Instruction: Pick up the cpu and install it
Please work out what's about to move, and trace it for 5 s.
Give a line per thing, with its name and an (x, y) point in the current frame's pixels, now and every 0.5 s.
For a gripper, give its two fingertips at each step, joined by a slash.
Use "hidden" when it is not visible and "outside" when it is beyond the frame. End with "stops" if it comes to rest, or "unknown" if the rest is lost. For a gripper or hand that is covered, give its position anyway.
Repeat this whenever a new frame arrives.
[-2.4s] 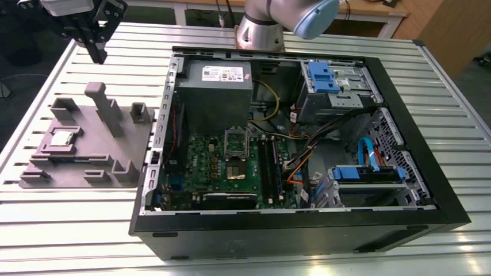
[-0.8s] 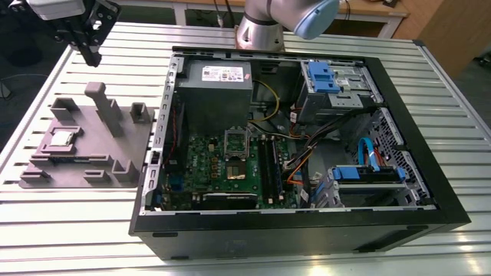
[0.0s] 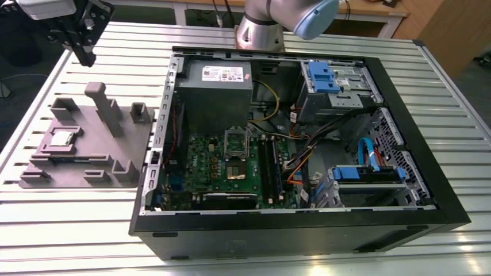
gripper: (93, 70)/(93, 70) (90, 70)/(90, 70) (87, 70)/(87, 70) (85, 70)/(85, 70) (82, 70)/(82, 70) (79, 70)/(79, 70) (76, 71)/(76, 71) (73, 71)/(73, 71) (70, 71)/(70, 71) (66, 71)/(66, 71) (63, 71)/(63, 71)

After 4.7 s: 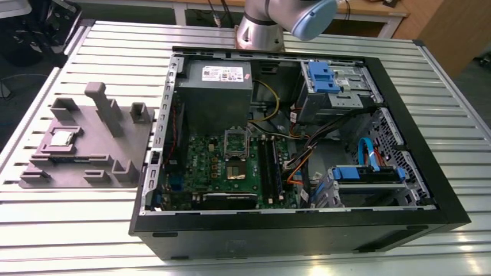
gripper: (65, 71)/(65, 71) (62, 71)/(62, 71) (60, 71)/(59, 71) (57, 72)/(57, 72) (54, 72)/(54, 72) (53, 72)/(53, 72) (53, 72)/(52, 72) (52, 72)/(52, 72) (49, 72)/(48, 72) (42, 72)/(42, 72) (32, 73)/(31, 73)

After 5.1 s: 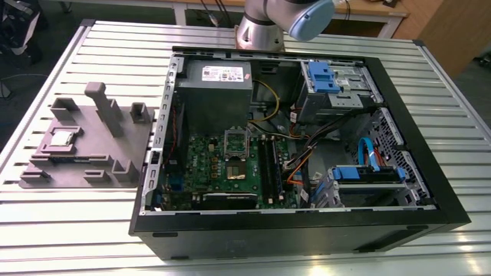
gripper: (30, 74)/(30, 74) (28, 76)/(28, 76) (24, 77)/(24, 77) (18, 77)/(18, 77) (14, 78)/(14, 78) (14, 78)/(14, 78) (14, 78)/(14, 78) (14, 78)/(14, 78) (14, 78)/(13, 78) (19, 78)/(8, 78) (25, 78)/(2, 77)

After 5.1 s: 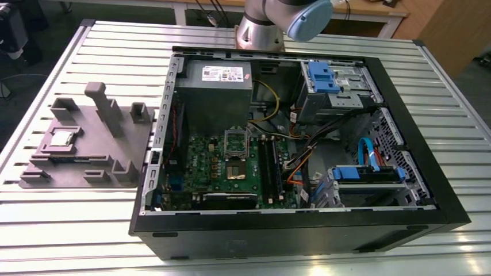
gripper: (26, 78)/outside (29, 78)/outside (30, 79)/outside (32, 82)/outside (33, 83)/(0, 83) stops

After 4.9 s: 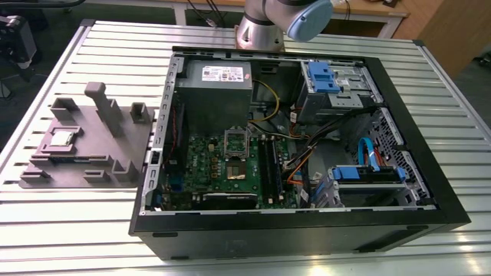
gripper: (35, 86)/(3, 86) (36, 88)/(4, 88) (37, 90)/(6, 90) (39, 92)/(7, 92) (39, 92)/(7, 92) (39, 92)/(7, 92) (39, 92)/(7, 92) (39, 92)/(7, 92) (40, 95)/(9, 95) (42, 100)/(12, 100) (45, 103)/(14, 104)

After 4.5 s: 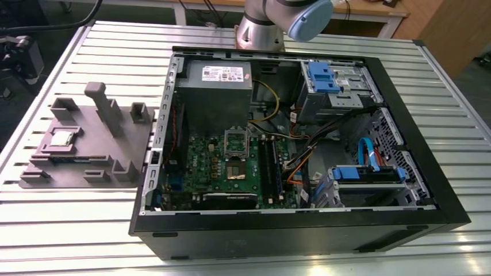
gripper: (42, 100)/(12, 100) (45, 103)/(14, 104) (45, 104)/(15, 106) (46, 105)/(15, 106) (46, 105)/(15, 106) (46, 105)/(15, 106) (48, 108)/(18, 110) (51, 112)/(22, 113) (54, 114)/(24, 116) (56, 117)/(27, 119) (60, 119)/(28, 121)

